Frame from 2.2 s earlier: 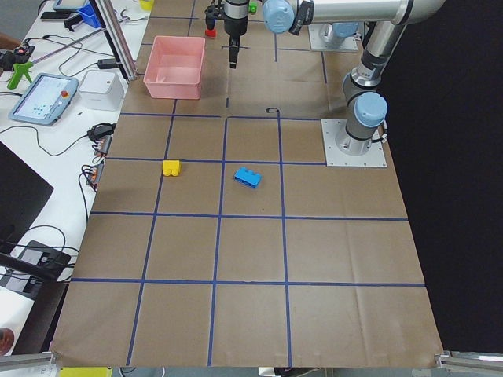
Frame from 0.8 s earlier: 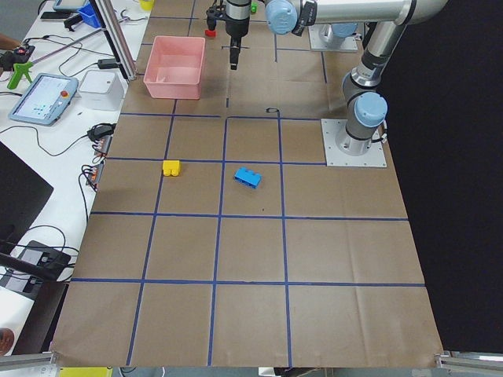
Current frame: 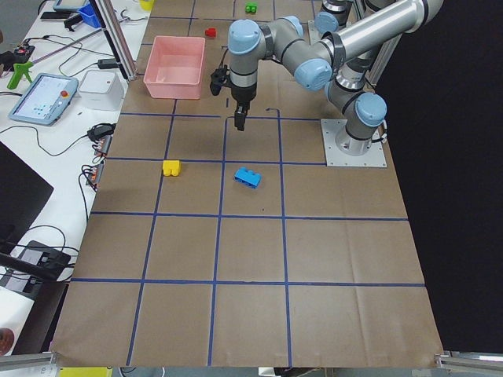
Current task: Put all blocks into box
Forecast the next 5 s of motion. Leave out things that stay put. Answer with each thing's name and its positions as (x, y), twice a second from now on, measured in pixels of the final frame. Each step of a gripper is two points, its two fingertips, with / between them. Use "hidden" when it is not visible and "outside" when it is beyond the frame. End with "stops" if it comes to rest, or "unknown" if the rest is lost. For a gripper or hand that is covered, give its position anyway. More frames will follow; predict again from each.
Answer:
blue block: (248, 177) (248, 177) (248, 177) (248, 177) (248, 177) (248, 177) (248, 177) (248, 178) (248, 179) (245, 175) (237, 161)
robot's left gripper: (239, 126)/(244, 106) (249, 147)/(256, 127) (244, 158)/(256, 141) (243, 166)/(256, 151) (236, 179)/(248, 164) (236, 183)/(248, 168) (238, 183)/(250, 169) (239, 183)/(250, 169) (241, 182)/(249, 172) (240, 182)/(248, 172) (232, 172)/(238, 160)
robot's right gripper: outside outside outside outside (248, 3)/outside (249, 9)/(249, 1) (250, 10)/(251, 3) (253, 10)/(253, 4) outside outside outside

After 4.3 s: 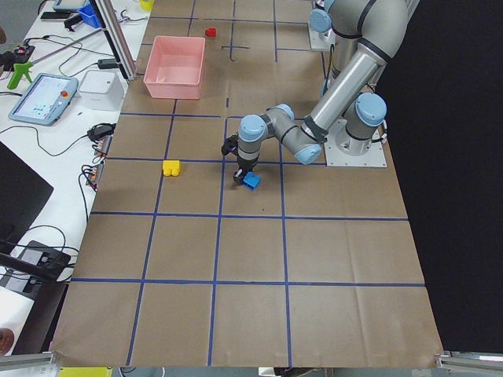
blue block: (248, 179) (240, 166) (232, 152) (217, 134) (190, 108) (172, 87) (175, 74) (178, 60) hidden hidden hidden
green block: hidden hidden hidden (180, 23) (179, 50) (178, 68) stops
robot's left gripper: (241, 182)/(249, 173) (236, 178)/(243, 167) (225, 158)/(229, 144) (215, 142)/(216, 128) (184, 115)/(185, 102) (166, 92)/(166, 80) (168, 68)/(168, 57) (175, 65)/(176, 55) (175, 72)/(175, 62) (168, 66)/(169, 52) (162, 66)/(164, 51)
robot's right gripper: outside outside outside (174, 32)/(179, 28) (171, 38)/(176, 34) (172, 33)/(178, 26) (188, 3)/outside (200, 5)/outside (202, 15)/(203, 5) (206, 31)/(207, 21) (212, 36)/(212, 26)

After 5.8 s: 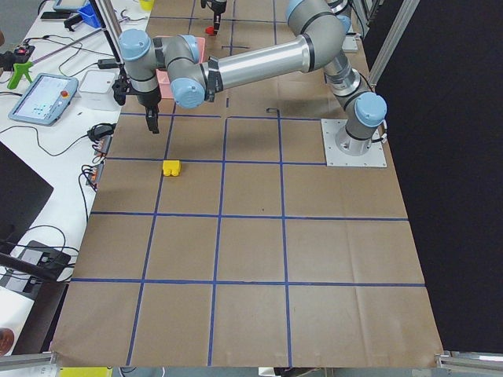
yellow block: (171, 168) (171, 168) (171, 168) (171, 168) (171, 168) (171, 168) (167, 163) (162, 158) (161, 133) (160, 96) (163, 81)
red block: (211, 31) (206, 12) (191, 17) (172, 35) (176, 51) (180, 67) stops
robot's left gripper: (156, 129)/(156, 110) (158, 155)/(157, 135) (163, 166)/(164, 147) (172, 176)/(175, 158) (174, 179)/(176, 161) (173, 178)/(175, 162) (173, 177)/(174, 165) (163, 165)/(165, 153) (159, 138)/(161, 125) (162, 94)/(162, 83) (174, 67)/(174, 57)
robot's right gripper: (215, 34)/(215, 30) (212, 14)/(212, 10) (196, 11)/(196, 8) (178, 38)/(178, 35) (176, 43)/(176, 40) (180, 36)/(179, 30) (196, 9)/(195, 0) outside outside stops

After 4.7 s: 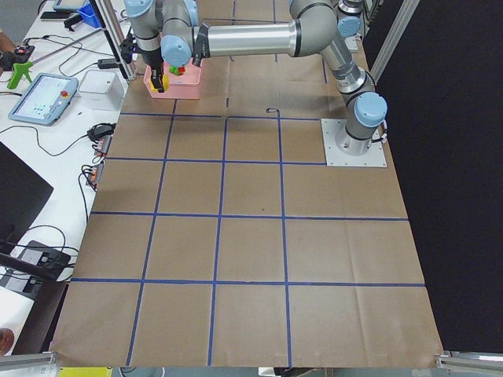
yellow block: (160, 83) (165, 81) (171, 78) (177, 75) stops
robot's left gripper: (166, 80)/(166, 70) (175, 69)/(175, 59) (173, 76)/(173, 67) (170, 69)/(171, 55) (180, 61)/(182, 47) (208, 62)/(212, 47) (217, 60)/(222, 45) stops

